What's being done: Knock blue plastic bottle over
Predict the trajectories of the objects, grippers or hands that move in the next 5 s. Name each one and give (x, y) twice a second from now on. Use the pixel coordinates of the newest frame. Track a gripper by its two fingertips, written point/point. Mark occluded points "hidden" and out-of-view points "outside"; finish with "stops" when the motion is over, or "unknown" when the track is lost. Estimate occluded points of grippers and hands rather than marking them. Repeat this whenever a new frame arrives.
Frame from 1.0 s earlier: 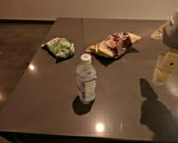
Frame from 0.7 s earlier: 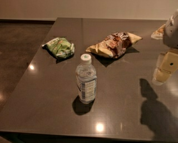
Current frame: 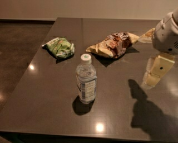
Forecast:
clear plastic bottle with blue label: (86, 81) (86, 81) (86, 81) (86, 81) (86, 81) (86, 82) (93, 75) (102, 67) (106, 67) (105, 69) (99, 69)
robot gripper: (145, 87)/(139, 40) (129, 93)/(122, 45) (115, 96)/(109, 49) (101, 98)/(96, 54) (87, 100)/(84, 58) (82, 92)/(82, 71) (88, 83)/(88, 71) (98, 77)/(97, 66) (103, 76)/(102, 65) (103, 79)/(102, 67) (102, 86)/(100, 65)

